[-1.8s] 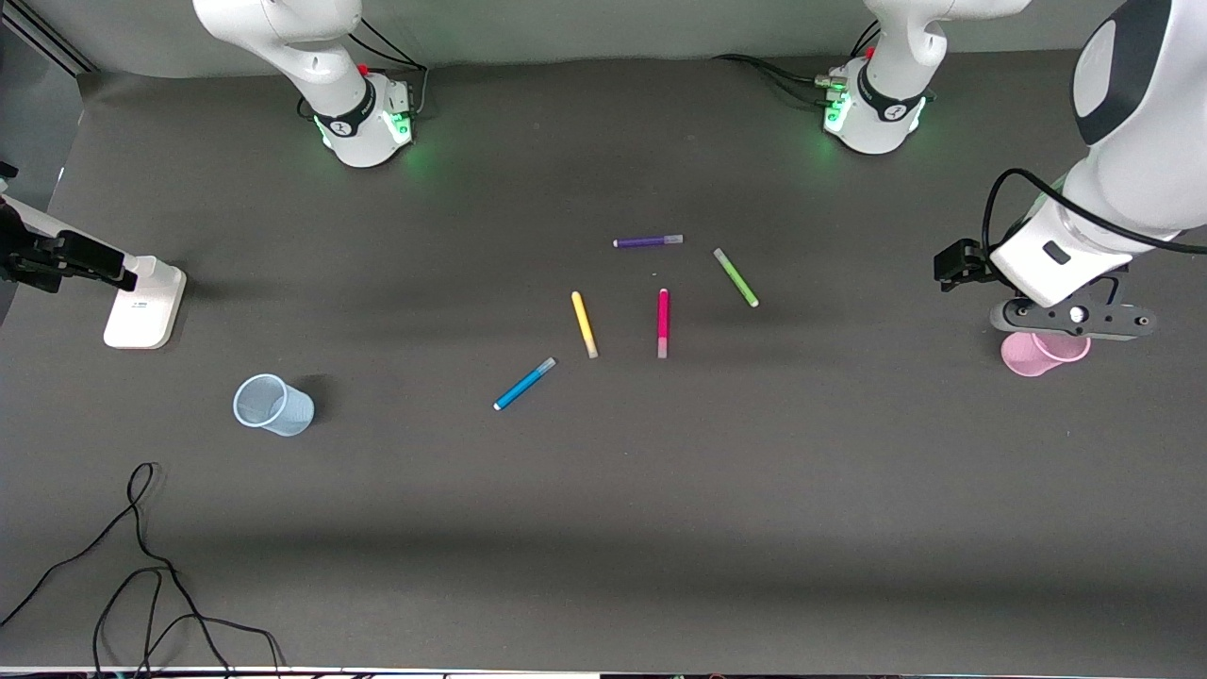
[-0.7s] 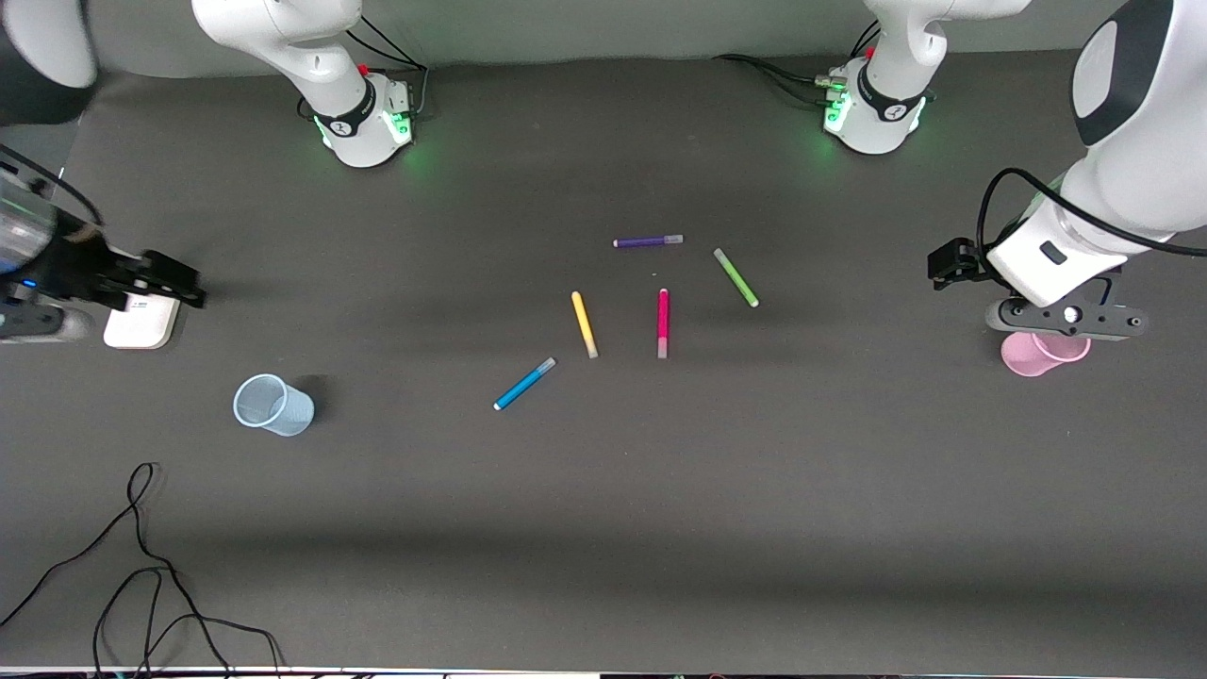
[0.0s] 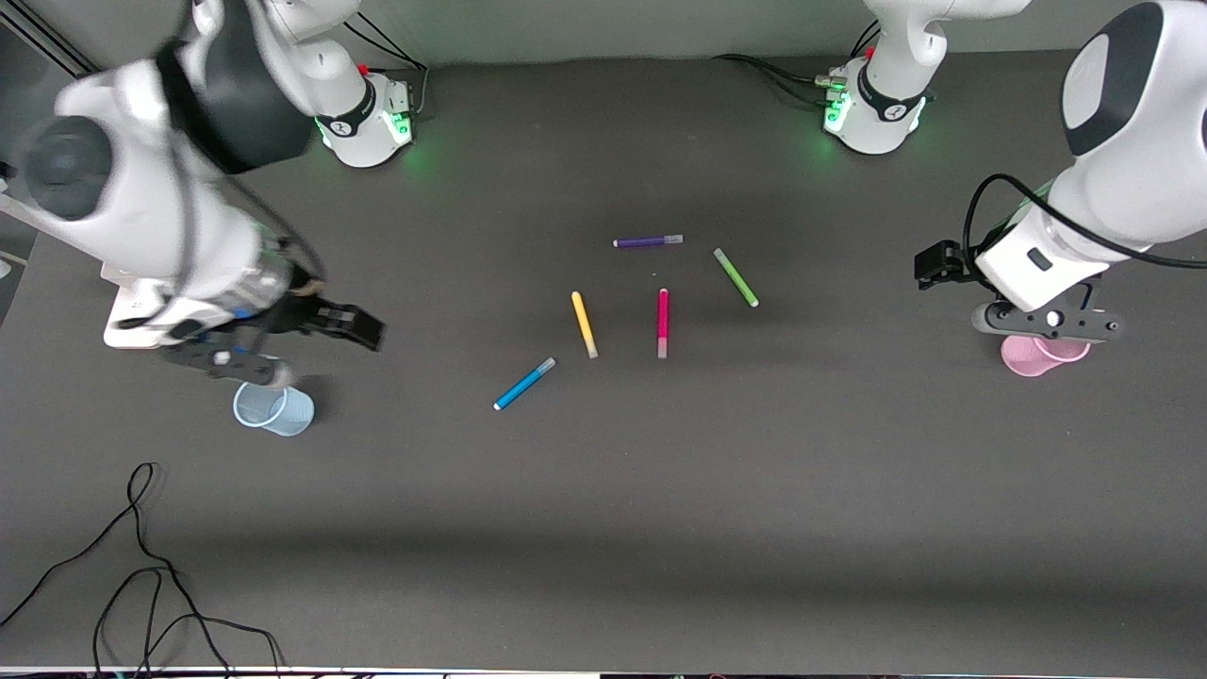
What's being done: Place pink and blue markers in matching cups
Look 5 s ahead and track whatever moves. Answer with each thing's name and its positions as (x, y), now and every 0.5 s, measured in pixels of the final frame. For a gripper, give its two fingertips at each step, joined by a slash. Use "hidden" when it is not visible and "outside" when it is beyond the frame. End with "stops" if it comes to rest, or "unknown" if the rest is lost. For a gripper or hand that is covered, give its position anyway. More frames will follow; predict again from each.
pink marker: (662, 323) (662, 323) (662, 323) (662, 323) (662, 323) (662, 323) (671, 327) (712, 332) (843, 322) (973, 313) (1049, 322)
robot's left gripper: (924, 283)/(994, 290) (861, 317)/(923, 325) (772, 331)/(825, 334) (698, 334)/(745, 331) (662, 334)/(707, 329) (643, 322)/(684, 318) (665, 327)/(673, 326) (688, 336)/(697, 336) (820, 308)/(831, 310) (969, 306)/(979, 312) (1044, 315)/(1052, 325)
robot's right gripper: (315, 330)/(378, 345) (452, 319)/(501, 354) (501, 308)/(540, 352) (502, 321)/(536, 363) (513, 348)/(544, 387) (524, 357)/(553, 394) (525, 356)/(553, 392) (526, 358)/(553, 393) (534, 368)/(549, 387) (539, 376)/(544, 383) (538, 372)/(543, 379)

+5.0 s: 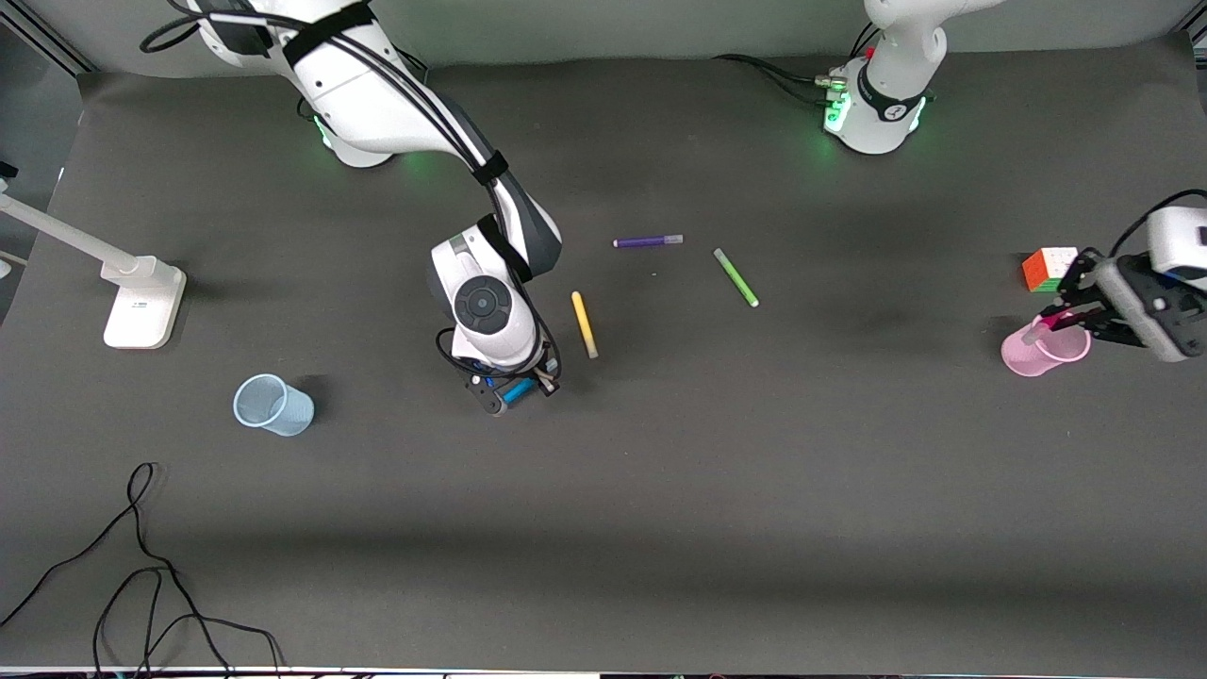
blue marker: (526, 385) (456, 358) (374, 335) (211, 343) (148, 336) (180, 331) (220, 336) (247, 352) (256, 371) (264, 388) (267, 394)
robot's left gripper: (1046, 315)/(1053, 325) (1068, 330)/(1073, 340) (1060, 325)/(1065, 334) (1045, 320)/(1049, 330) (1051, 331)/(1055, 341) (1056, 314)/(1078, 358) (1117, 311)/(1148, 366) (1182, 269)/outside (1163, 231)/outside (1070, 211)/(1136, 272) (974, 209)/(1055, 249)
robot's right gripper: (537, 371)/(543, 378) (503, 337)/(510, 345) (387, 311)/(396, 319) (209, 320)/(220, 324) (138, 308)/(149, 310) (167, 296)/(179, 298) (218, 314)/(228, 316) (240, 334)/(250, 335) (251, 353)/(260, 355) (251, 359)/(263, 361) (246, 362)/(267, 366)

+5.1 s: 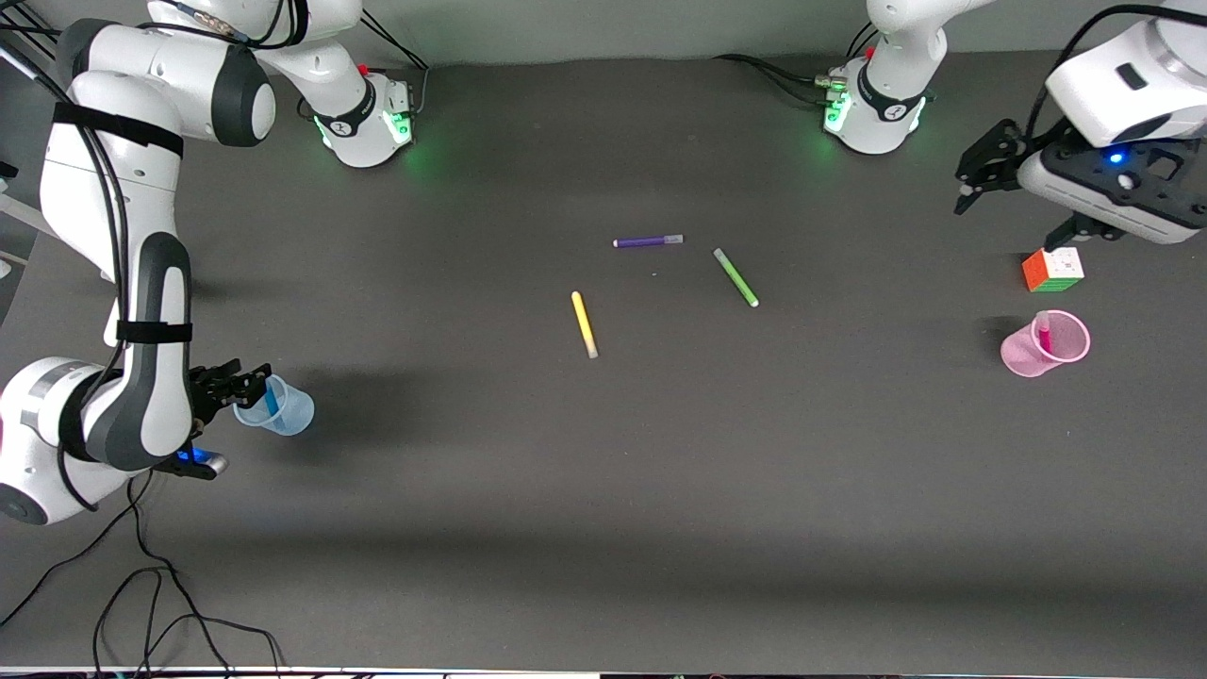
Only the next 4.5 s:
robot's left gripper: (961, 210)/(1043, 245) (944, 235)/(1026, 250) (912, 264)/(988, 282) (920, 266)/(998, 282) (920, 265)/(997, 282) (919, 264)/(996, 281) (923, 265)/(1002, 280) (924, 265)/(1003, 280) (929, 271)/(1008, 286) (945, 276)/(1022, 288)
robot's right gripper: (240, 364)/(268, 368) (173, 366)/(230, 372) (122, 350)/(185, 358) (123, 338)/(185, 345) (110, 323)/(173, 328) (96, 312)/(159, 316) stops

